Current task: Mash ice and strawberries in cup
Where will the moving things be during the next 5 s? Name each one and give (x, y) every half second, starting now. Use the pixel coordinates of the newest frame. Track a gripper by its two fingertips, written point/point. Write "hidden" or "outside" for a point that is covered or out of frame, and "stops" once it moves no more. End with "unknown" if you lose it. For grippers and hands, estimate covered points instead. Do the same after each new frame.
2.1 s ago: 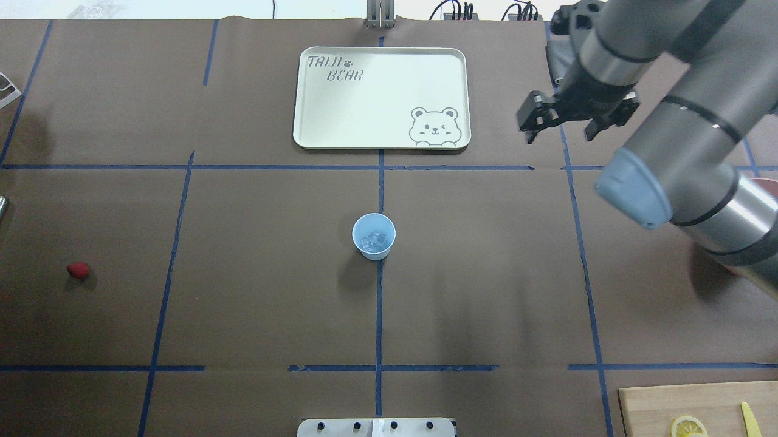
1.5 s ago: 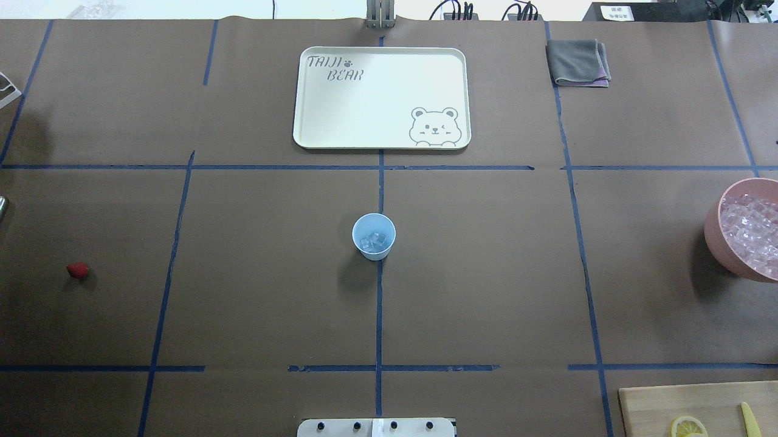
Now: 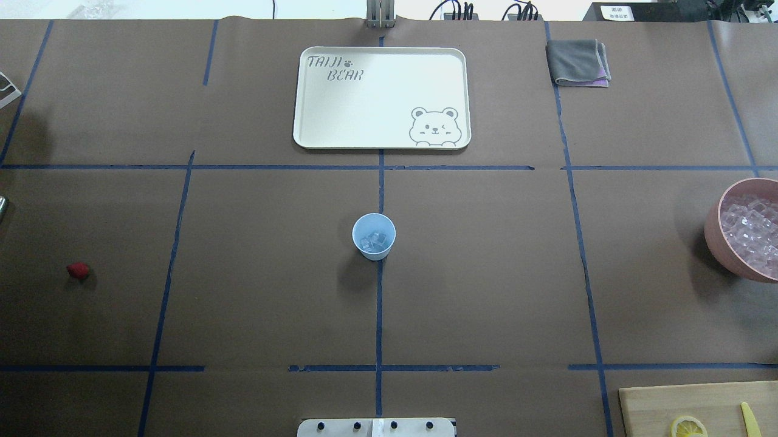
red strawberry: (79, 271) (79, 271) (79, 271) (79, 271) (79, 271) (79, 271) (80, 270) (85, 263) (128, 251) (218, 236) (318, 219)
left gripper: outside (51, 244)/(52, 237) (70, 260)/(72, 253) (86, 268)/(88, 260) (93, 270)/(96, 263) (94, 273)/(97, 265) (84, 273)/(89, 266) (87, 267)/(94, 259) (127, 253)/(137, 248) (213, 236)/(227, 234) (311, 219)/(327, 218)

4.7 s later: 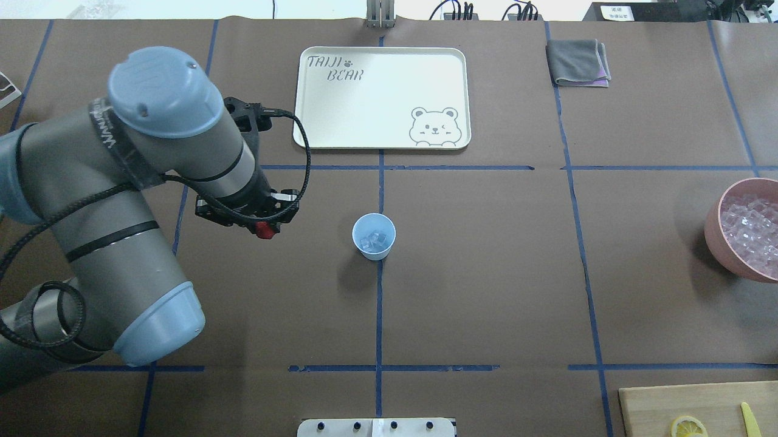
red strawberry: (265, 229) (348, 216) (375, 223) (381, 234) stops
left gripper: (258, 229)/(274, 228) (340, 216)/(356, 215) (365, 222)/(384, 220) (344, 228)/(391, 219) (295, 232)/(348, 225) (209, 207)/(226, 208) (127, 196)/(135, 189) (29, 203)/(35, 196) (8, 222)/(13, 216) (2, 229)/(8, 223) (2, 229)/(7, 222)

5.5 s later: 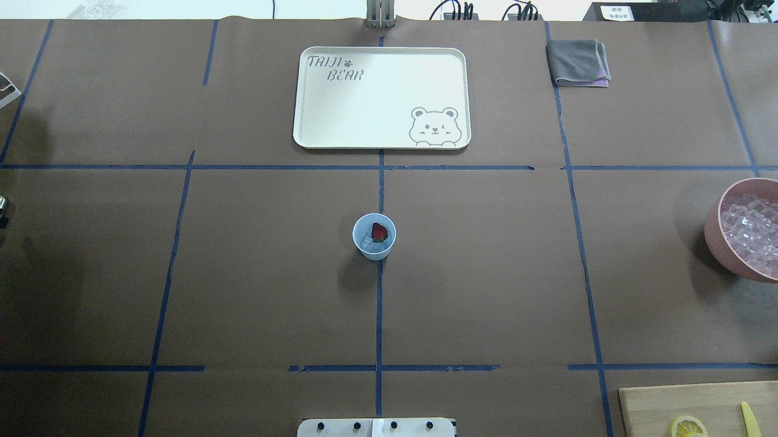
steel muddler with black tip: (1, 209) (1, 209) (1, 209) (1, 209) (1, 208) (8, 203) (19, 192) (56, 148) (125, 103) (230, 97) (339, 136)
left gripper: (2, 227)/(7, 220) (4, 226)/(9, 220) (5, 226)/(10, 220) outside outside outside (32, 169)/(34, 163) (69, 127)/(70, 120) (134, 84)/(134, 75) (234, 81)/(234, 70) (337, 126)/(333, 114)

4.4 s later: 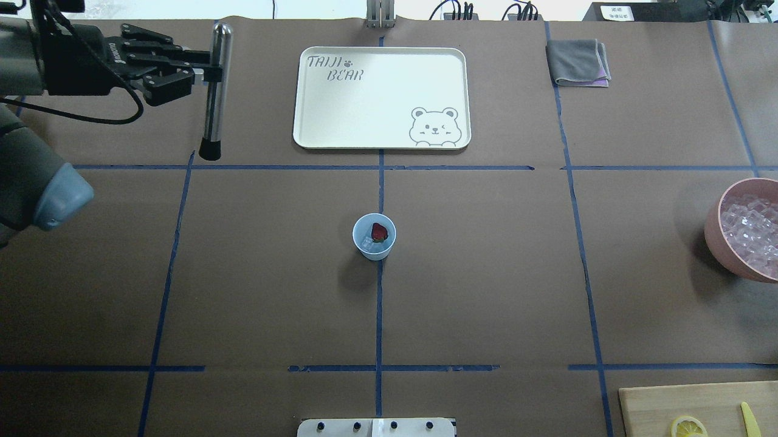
steel muddler with black tip: (216, 92) (327, 132) (341, 153) (350, 180) (362, 204) (370, 222) (376, 225) (370, 194) (319, 184) (232, 210) (145, 235)
left gripper: (221, 75)/(221, 64) (325, 121)/(322, 109) (336, 145)/(333, 134) (347, 174)/(343, 162) (361, 201)/(358, 187) (371, 220)/(368, 205) (377, 222)/(374, 207) (373, 187)/(370, 173) (329, 174)/(324, 162) (251, 197)/(243, 186) (173, 220)/(162, 210)

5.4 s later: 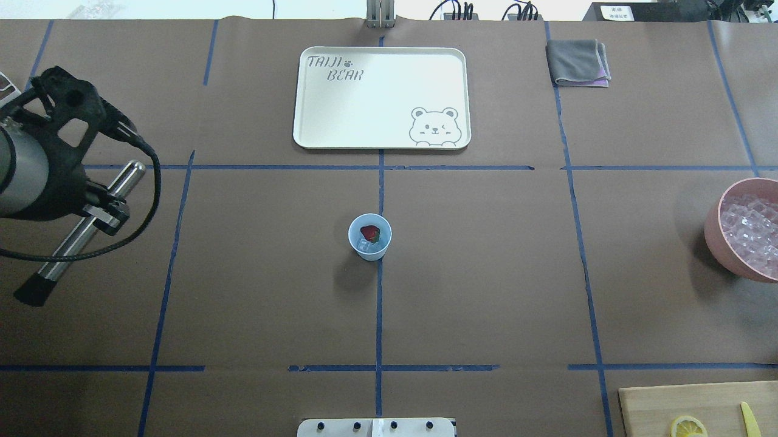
steel muddler with black tip: (80, 233) (21, 209) (4, 198) hidden hidden hidden (0, 200) (2, 219) (2, 226) stops
left gripper: (114, 220)/(98, 206) (51, 186)/(34, 174) (19, 186)/(7, 174) outside outside outside outside (7, 227)/(2, 220) (8, 230)/(2, 222) (11, 228)/(5, 219) (16, 223)/(10, 214)

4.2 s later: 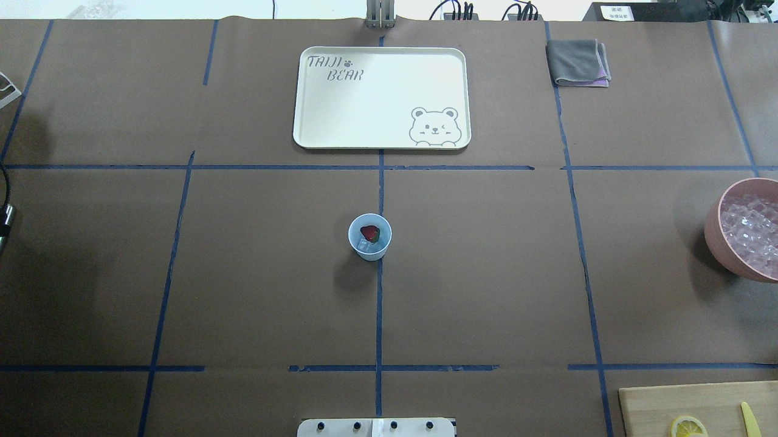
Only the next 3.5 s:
left gripper: (8, 232)/(2, 223) (13, 227)/(7, 218) (17, 221)/(11, 212) (21, 217)/(15, 208) outside outside outside outside

